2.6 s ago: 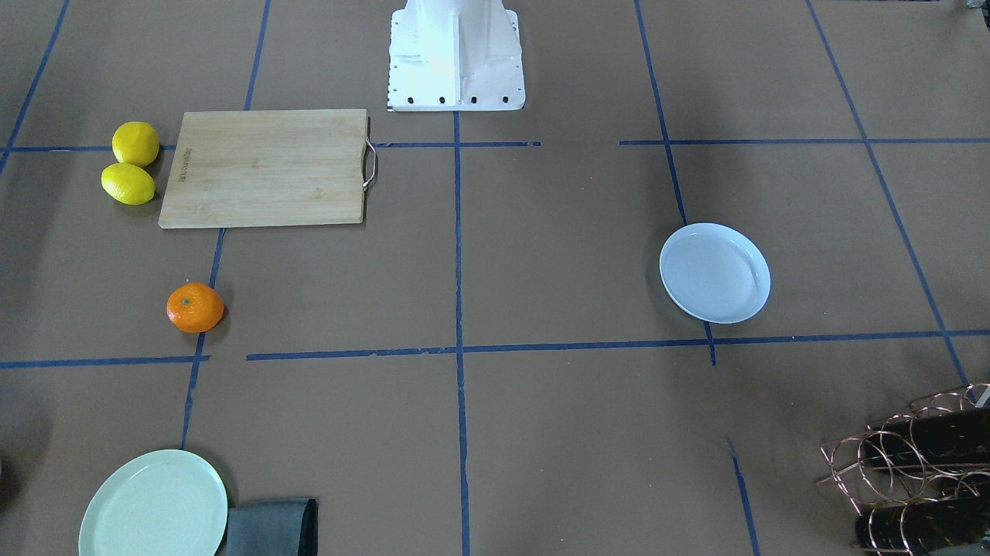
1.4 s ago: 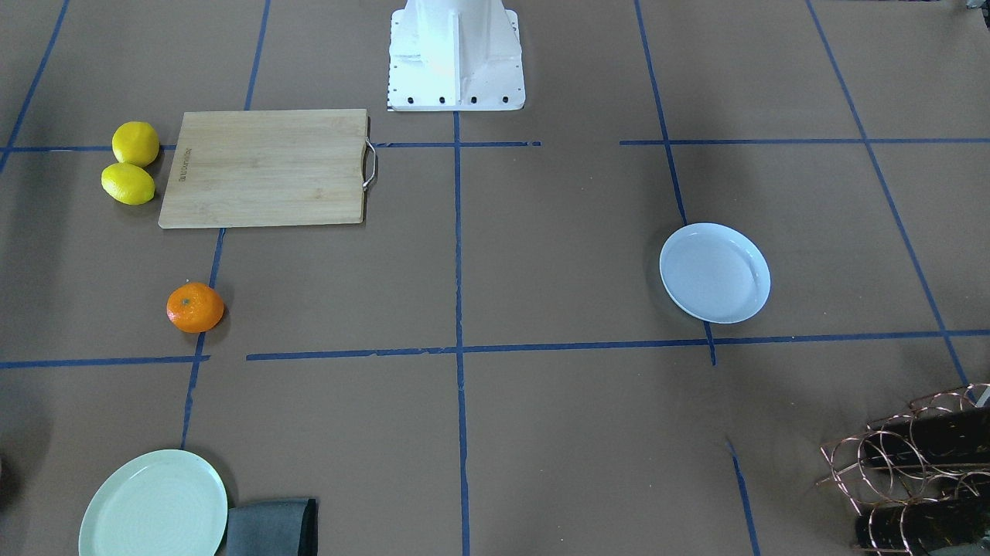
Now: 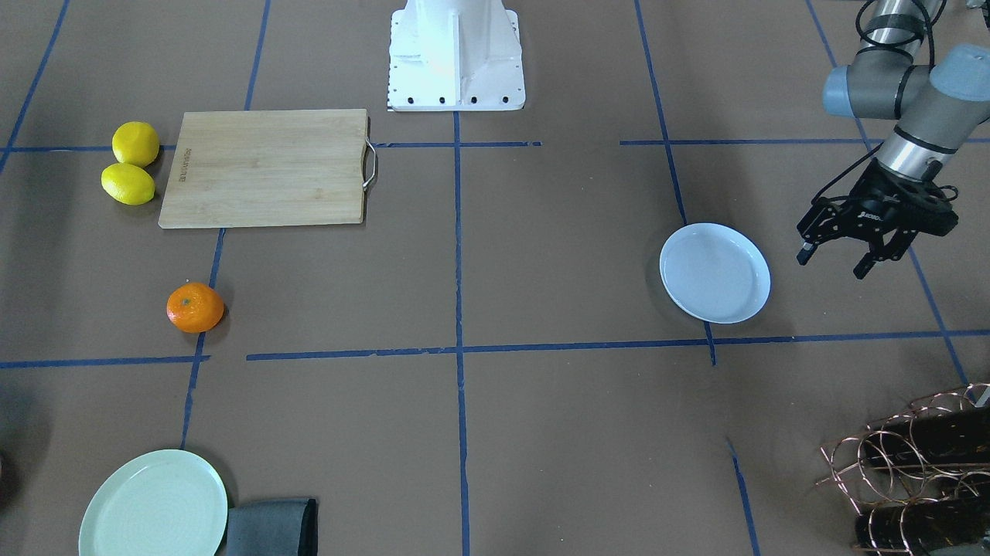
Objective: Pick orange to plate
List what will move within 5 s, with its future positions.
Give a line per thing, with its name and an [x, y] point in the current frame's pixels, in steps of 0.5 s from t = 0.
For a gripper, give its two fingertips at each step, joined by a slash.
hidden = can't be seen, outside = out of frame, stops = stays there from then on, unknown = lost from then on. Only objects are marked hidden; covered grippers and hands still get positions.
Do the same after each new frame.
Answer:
pale blue plate: [715, 273] [715, 273] [715, 273] [709, 274] [678, 275] [609, 288] [513, 304] [464, 298] stops
robot's left gripper: [856, 276]/[803, 262] [805, 277]/[765, 271] [773, 278]/[756, 276] [769, 278]/[760, 277] [749, 273]/[748, 273] [678, 296]/[677, 295] [562, 308]/[561, 308] [521, 300]/[521, 300] [534, 301]/[509, 296] [611, 298]/[557, 283] [815, 298]/[748, 275]

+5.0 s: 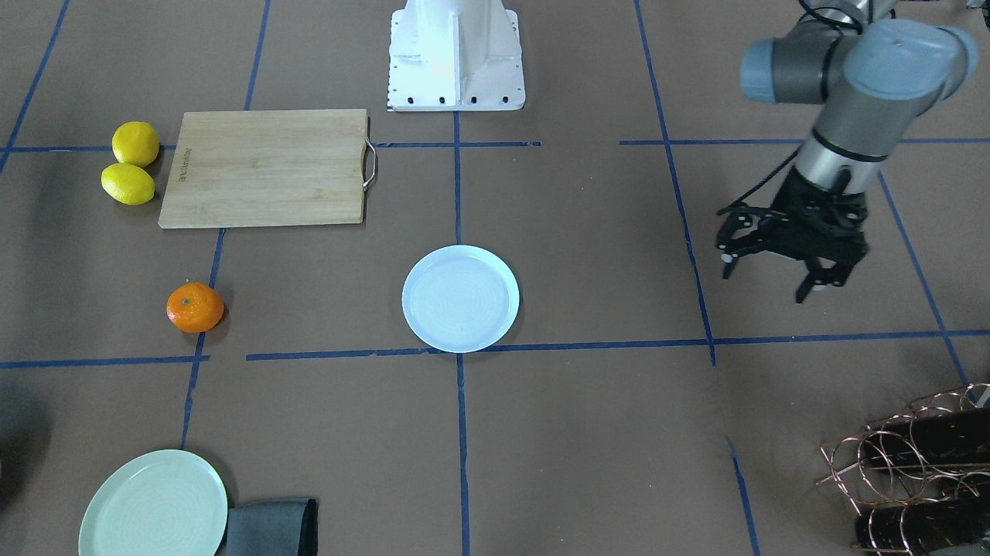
orange: [195, 307] [195, 307] [195, 307] [195, 307] [195, 307] [195, 307] [195, 307] [235, 303] [318, 294] [390, 288] [420, 290]
robot's left gripper: [795, 297]/[729, 275] outside/[928, 252] outside outside stops
robot's right gripper: outside outside [48, 263]/outside [182, 280]/[116, 303] [212, 295]/[148, 313] [214, 302]/[151, 317] [222, 303]/[161, 317] [229, 304]/[173, 317] [299, 302]/[251, 313] [431, 289]/[384, 292] [480, 295]/[437, 294]

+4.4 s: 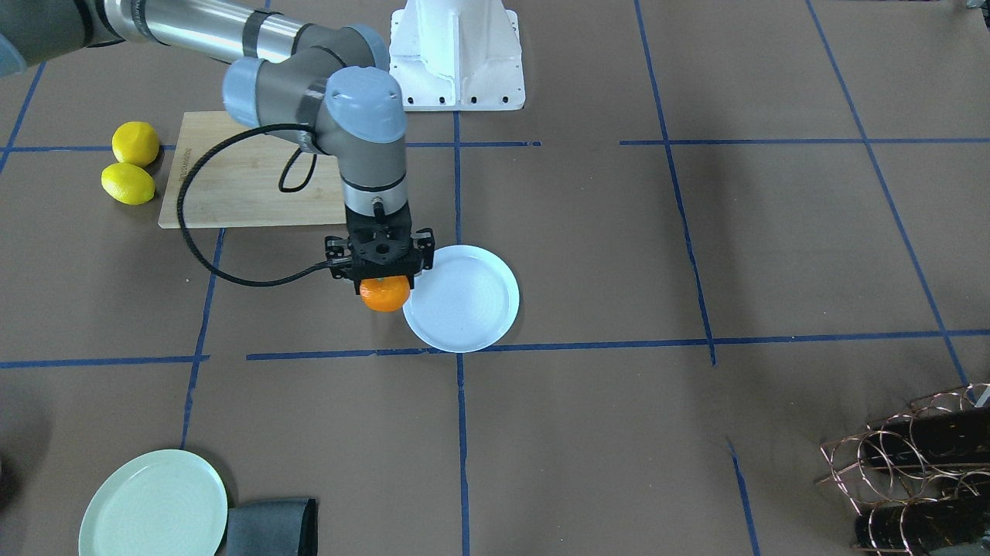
orange: [384, 287] [414, 290] [444, 292] [461, 293] stops
robot's right gripper: [405, 288]/[358, 293] [478, 294]/[434, 294] [479, 297]/[437, 296] [493, 294]/[439, 292] [453, 320]/[390, 325] [194, 340]/[111, 368] outside outside outside outside outside

